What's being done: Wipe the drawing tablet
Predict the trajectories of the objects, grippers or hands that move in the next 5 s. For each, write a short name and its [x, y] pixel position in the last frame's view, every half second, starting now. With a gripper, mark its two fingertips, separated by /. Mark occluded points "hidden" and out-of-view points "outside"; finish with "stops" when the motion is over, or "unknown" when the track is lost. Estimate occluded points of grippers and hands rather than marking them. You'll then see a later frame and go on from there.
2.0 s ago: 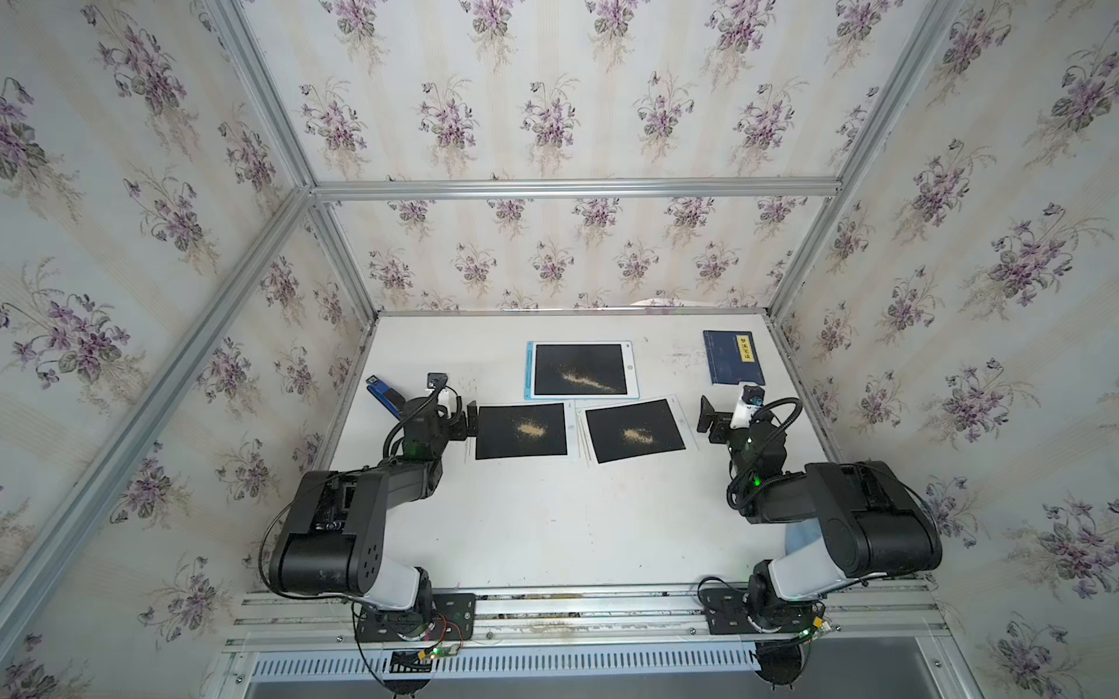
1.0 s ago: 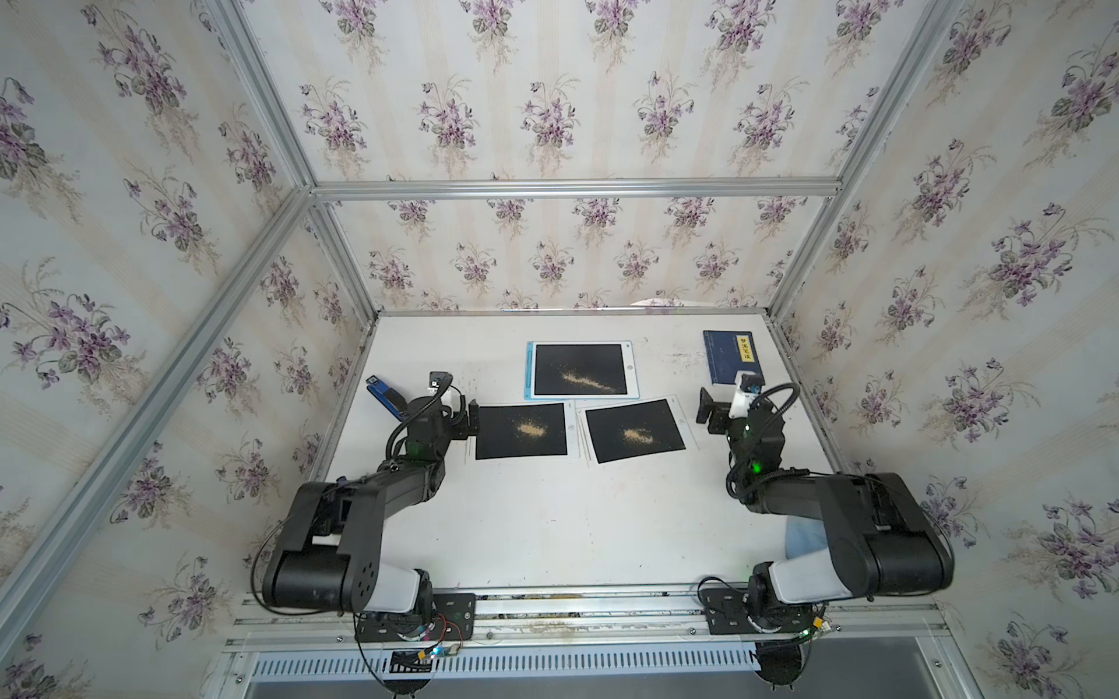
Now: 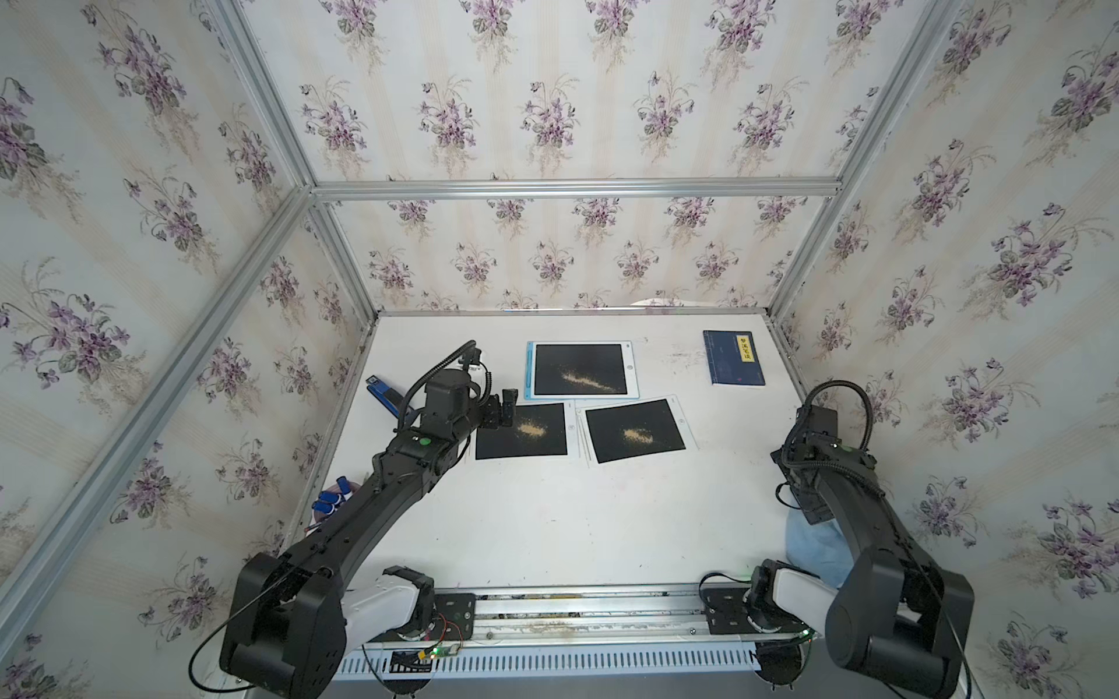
light blue cloth: [822, 536] [817, 526] [785, 495] [755, 470] [750, 460] [752, 458] [736, 451] [725, 440] [745, 442] [749, 454] [750, 455]
robot's right gripper: [792, 466]/[819, 511] [789, 488]/[807, 520] [763, 459]/[763, 459] [709, 421]/[736, 443] [696, 437]/[727, 453] [699, 443]/[727, 456] [713, 451]/[715, 452] [712, 415]/[714, 416] [752, 442]/[762, 457] [745, 427]/[781, 454] [741, 425]/[776, 450]

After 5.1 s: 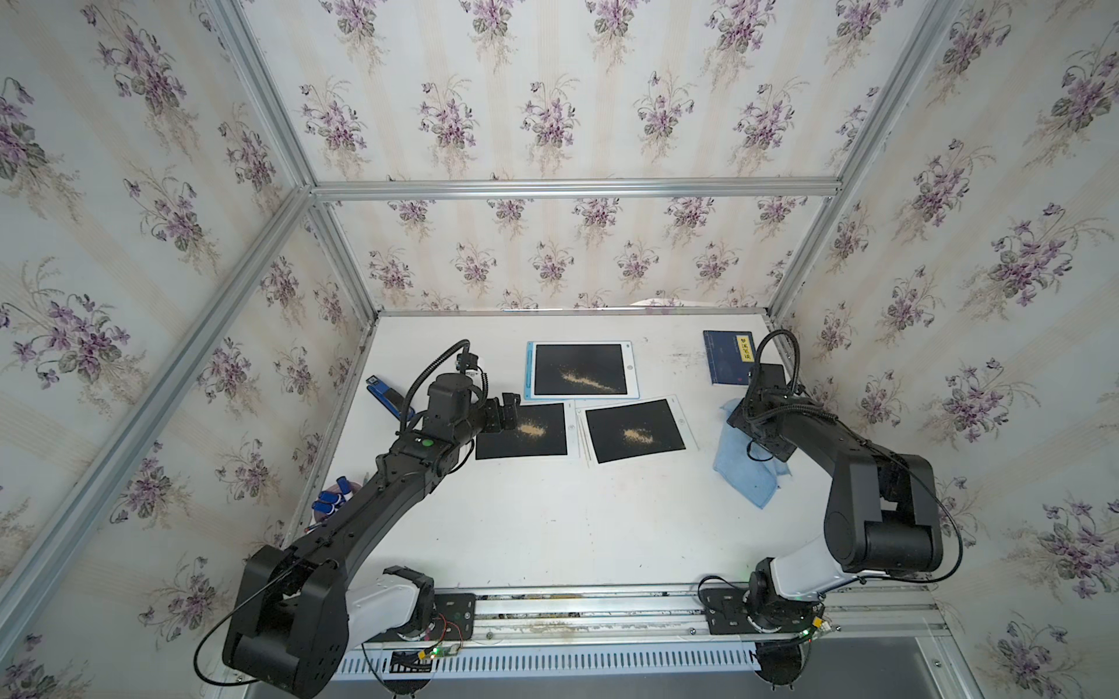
light blue cloth: [750, 454] [748, 452] [740, 440] [721, 430] [707, 425] [702, 421] [699, 417] [696, 416] [684, 426] stops
white drawing tablet with pink trim: [635, 430] [635, 430] [635, 430] [635, 430] [635, 430] [635, 430] [635, 430] [633, 430] [620, 436] stops
robot's left gripper: [477, 398]/[518, 397] [482, 399]/[522, 397] [477, 404]/[517, 400] [544, 408]/[581, 411] [582, 428]/[618, 425] [581, 437]/[618, 432] [582, 436]/[619, 431] [584, 436]/[621, 431] [569, 437]/[606, 435] [560, 437]/[597, 435] [565, 445]/[603, 444]
robot's right gripper: [744, 422]/[780, 446] [731, 427]/[766, 450] [741, 426]/[743, 428] [716, 406]/[718, 407] [697, 416]/[699, 417] [694, 416]/[696, 417] [690, 410]/[692, 411] [688, 409]/[690, 410] [676, 425]/[679, 426] stops

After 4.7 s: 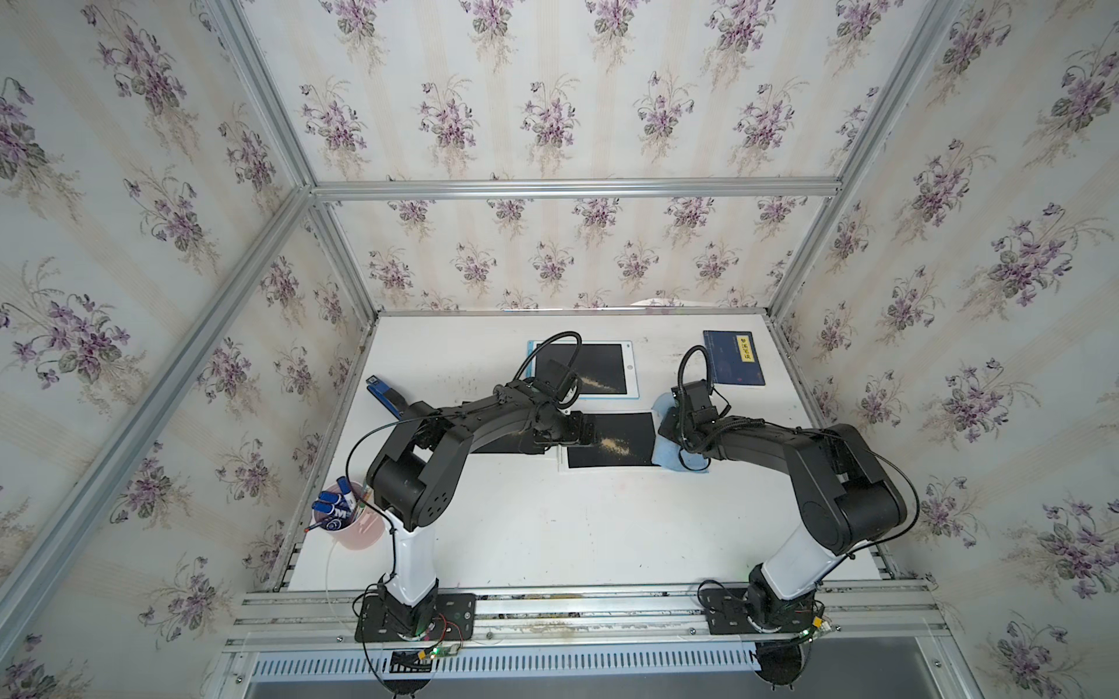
light blue cloth: [678, 433] [682, 433] [680, 449] [689, 453] [705, 439] [698, 422] [670, 417] [643, 432] [642, 449] [646, 446] [655, 443]
white drawing tablet with pink trim: [612, 440] [616, 442] [611, 450] [620, 453] [644, 446] [656, 442] stops
robot's left gripper: [560, 442]/[598, 440] [565, 447]/[603, 446] [553, 455]/[591, 455] [564, 461]/[602, 464] [597, 453]/[632, 454] [573, 445]/[611, 453] [590, 440]/[615, 447] [595, 444]/[609, 447] stops
robot's right gripper: [672, 428]/[675, 430] [676, 428]/[678, 430] [665, 440]/[667, 440] [680, 451]/[682, 452] [703, 424]/[705, 425] [711, 401]/[713, 402] [663, 405]/[665, 406] [631, 424]/[633, 425] [626, 440]/[627, 441] [636, 438]/[638, 439] [645, 436]/[647, 436]

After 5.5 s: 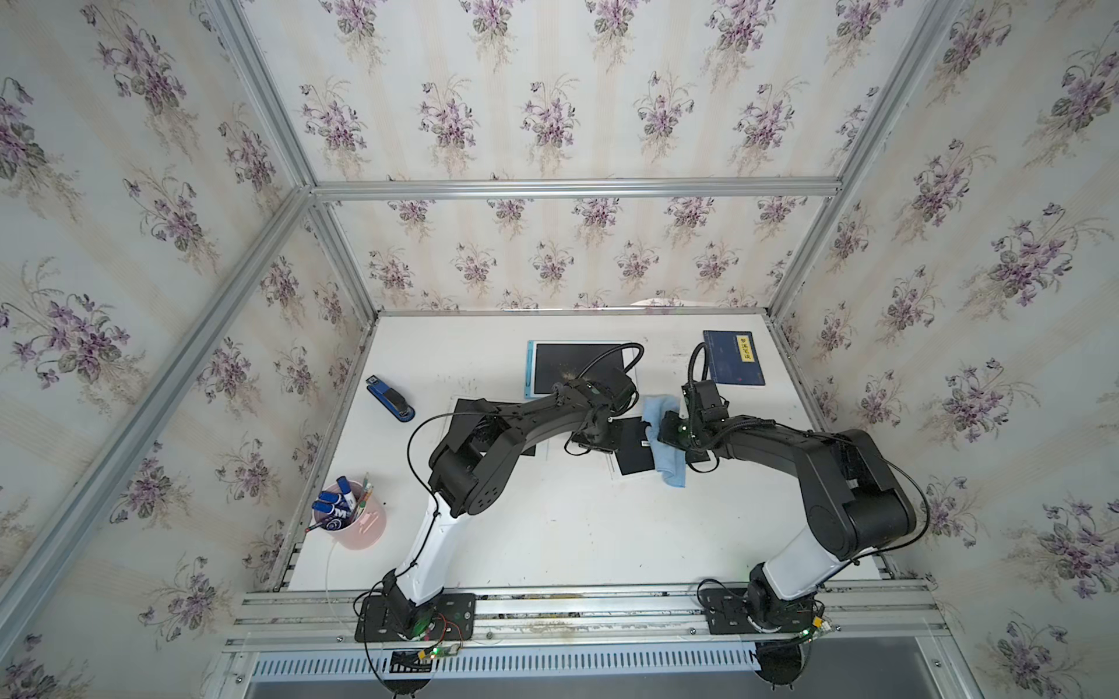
light blue cloth: [664, 439] [705, 453] [739, 466] [756, 469] [778, 477] [792, 489] [791, 491] [769, 465] stops
robot's right gripper: [663, 433]/[665, 434] [709, 433]/[712, 434] [766, 447]/[768, 449] [767, 435]/[769, 436] [798, 451]/[800, 453] [820, 482]/[822, 484] [784, 432]/[824, 464] [709, 388]/[750, 405] [685, 395]/[719, 411] [680, 408]/[711, 424] [666, 415]/[694, 430]

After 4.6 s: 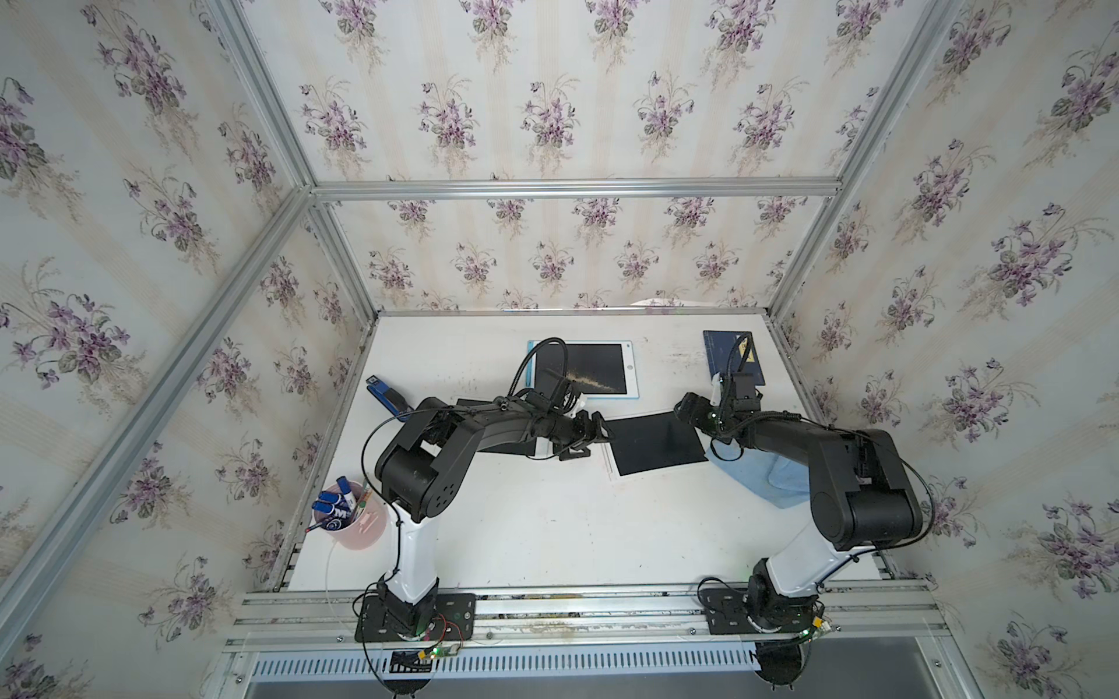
white drawing tablet with pink trim: [656, 444] [643, 446] [635, 443] [626, 441] [620, 443] [617, 447] [616, 447] [620, 420] [624, 431] [652, 468] [652, 459]
robot's left gripper: [590, 452]/[615, 439] [590, 454]/[612, 442] [586, 459]/[601, 446] [588, 444]/[600, 432] [587, 446]/[596, 437] [581, 454]/[589, 447] [579, 457]/[583, 454] [605, 406]/[607, 406] [584, 434]/[586, 436] [596, 476]/[597, 480] [593, 471]/[594, 475]
robot's right gripper: [676, 410]/[705, 426] [665, 414]/[692, 429] [659, 413]/[684, 428] [649, 415]/[669, 430] [649, 416]/[669, 431] [649, 416]/[669, 432] [648, 413]/[668, 429] [691, 400]/[723, 422] [758, 419]/[785, 442] [725, 413]/[748, 425] [718, 432]/[741, 441]

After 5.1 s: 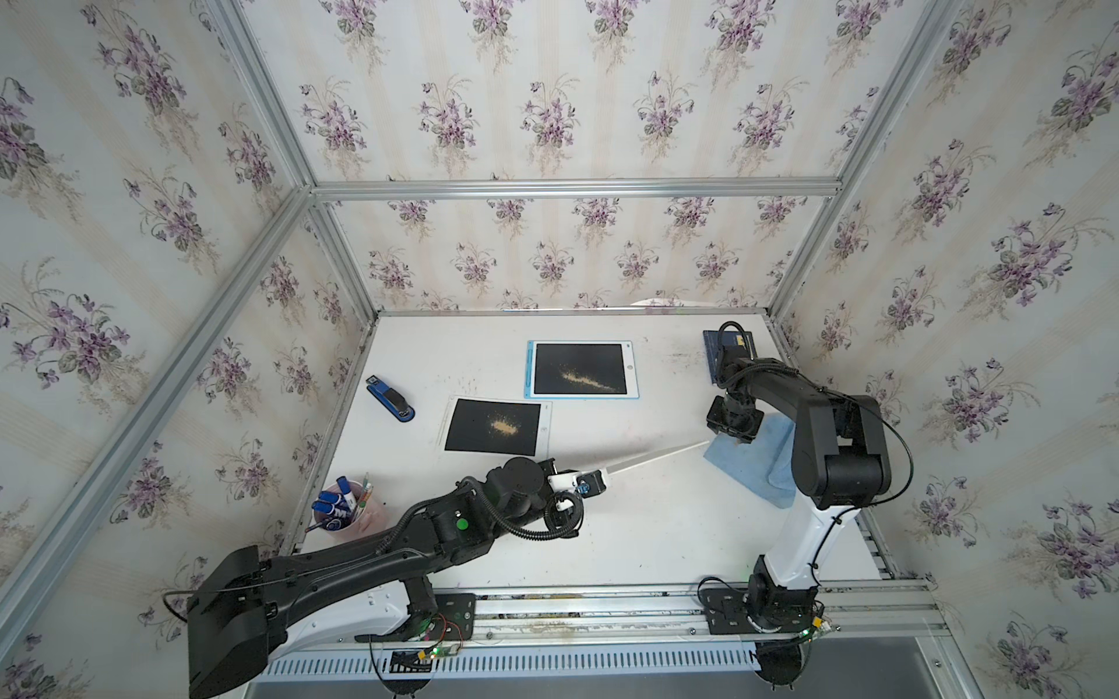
light blue cloth: [762, 458] [762, 458] [761, 458] [778, 459] [790, 474] [785, 486] [786, 485] [790, 477] [794, 460] [747, 402] [722, 404]
white drawing tablet with pink trim: [652, 458] [652, 460] [650, 460] [652, 461] [652, 461] [650, 461] [650, 457] [650, 442] [648, 450] [652, 495] [649, 516]
robot's left gripper: [593, 472]/[594, 476] [592, 474]/[593, 477] [591, 474]/[592, 478] [591, 475]/[592, 478] [591, 476]/[593, 480] [590, 477]/[592, 481] [591, 475]/[593, 479] [592, 463]/[593, 466] [590, 466]/[592, 470] [600, 494]/[601, 498] [609, 513]/[608, 515]
robot's right gripper: [720, 431]/[741, 440] [723, 428]/[738, 434] [724, 436]/[730, 438] [766, 415]/[767, 415] [814, 457]/[815, 458] [795, 456]/[827, 483] [779, 464]/[818, 494] [779, 462]/[810, 489] [812, 449]/[813, 450] [746, 397]/[747, 398] [689, 416]/[690, 416]

